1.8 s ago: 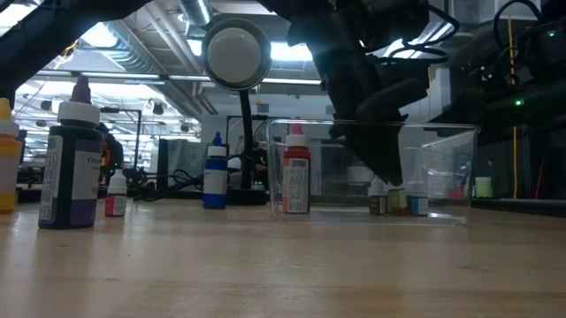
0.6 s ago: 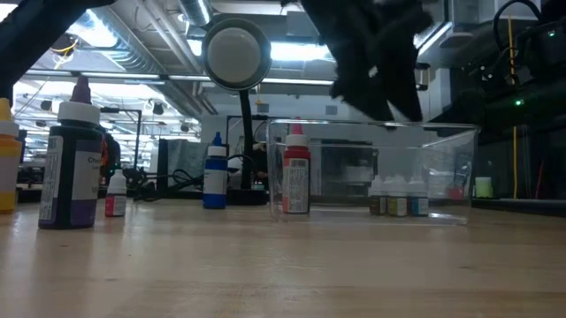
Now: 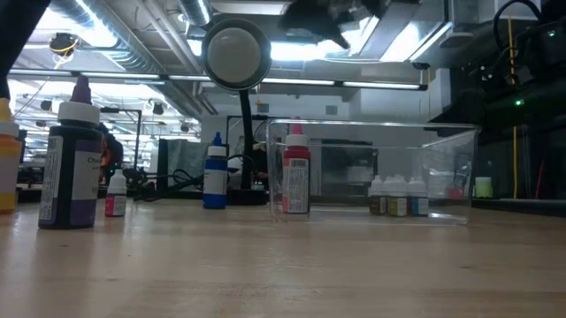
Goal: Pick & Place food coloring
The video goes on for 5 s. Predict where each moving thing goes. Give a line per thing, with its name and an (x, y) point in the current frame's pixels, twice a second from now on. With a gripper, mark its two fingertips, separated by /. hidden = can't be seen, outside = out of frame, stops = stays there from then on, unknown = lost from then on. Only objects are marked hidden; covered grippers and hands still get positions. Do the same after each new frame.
small pink food coloring bottle: (116, 194) (116, 194) (116, 194) (116, 194) (116, 194) (116, 194) (116, 194) (114, 194) (133, 185) (166, 169) (221, 108)
robot's left gripper: (348, 46)/(379, 18) (232, 39)/(267, 23) (174, 64)/(216, 61) (123, 105)/(171, 111) (109, 166)/(160, 170) (104, 187)/(156, 190) (107, 191)/(143, 194) (104, 191)/(129, 194) (111, 191)/(121, 192) (167, 163)/(176, 162) (212, 101)/(216, 97)

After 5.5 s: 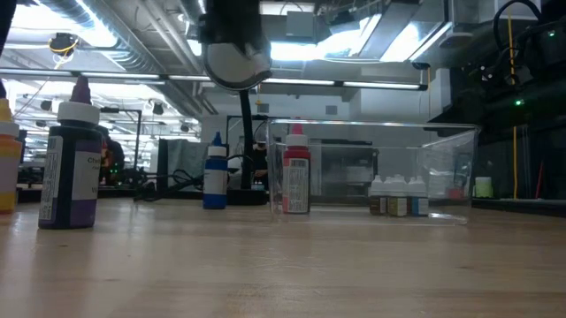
small pink food coloring bottle: (254, 60) (303, 105) (353, 150) (376, 178) (374, 191) (371, 196) stops
robot's left gripper: (259, 57)/(262, 50) (332, 75)/(336, 71) (370, 137)/(374, 136) (371, 178)/(374, 178) (371, 183)/(376, 183) (367, 181)/(378, 180) (349, 138)/(379, 131) (290, 70)/(337, 51) outside outside outside

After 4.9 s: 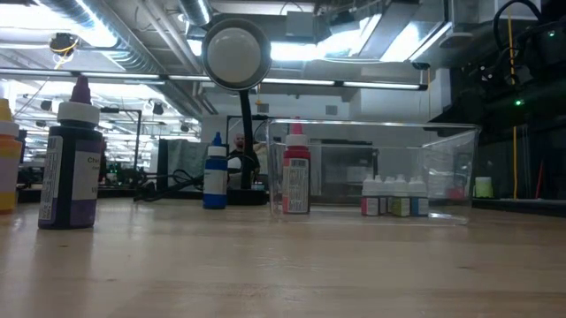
small black food coloring bottle: hidden hidden hidden hidden hidden hidden (251, 45) (319, 68) (351, 92) (353, 134) (351, 155)
robot's left gripper: outside outside outside outside outside outside (265, 44)/(275, 34) (324, 72)/(333, 66) (351, 98)/(358, 93) (353, 139)/(359, 137) (352, 156)/(355, 156)

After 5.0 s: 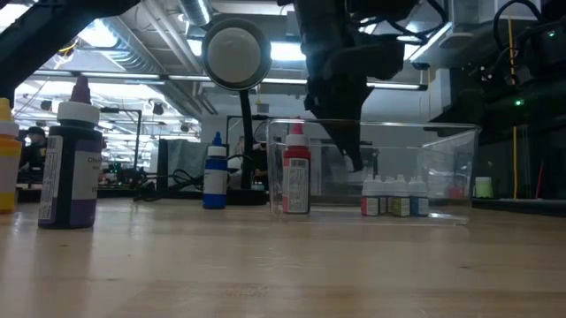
small black food coloring bottle: (351, 155) (350, 169) (350, 183) (349, 191) (349, 195) stops
robot's left gripper: (352, 156)/(355, 156) (349, 174)/(350, 175) (350, 191)/(351, 193) (351, 191)/(351, 193) (351, 190)/(350, 193) (351, 191)/(350, 193) (354, 185)/(354, 188) (353, 184)/(353, 187) (346, 174)/(345, 177) (352, 100)/(357, 100) (272, 47)/(301, 32)

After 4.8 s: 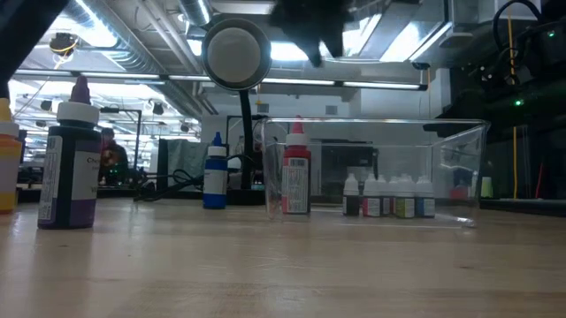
robot's left gripper: (321, 66)/(339, 56) (247, 0)/outside outside outside outside outside outside outside outside outside (122, 30)/(120, 19)

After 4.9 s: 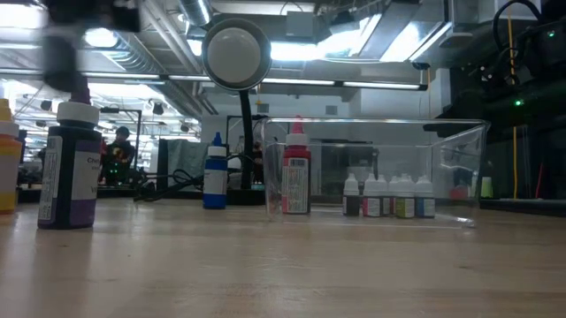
small dark food coloring bottle: (61, 48) (226, 53) (331, 90) (356, 142) (354, 175) (350, 191) (348, 194) hidden hidden hidden hidden
robot's left gripper: (77, 39)/(72, 27) (249, 30)/(252, 23) (338, 80)/(343, 76) (356, 141)/(361, 139) (354, 170)/(358, 170) (347, 188)/(351, 188) (345, 188)/(353, 189) (340, 173)/(358, 174) (338, 112)/(371, 103) (273, 81)/(306, 77) (237, 82)/(270, 81)

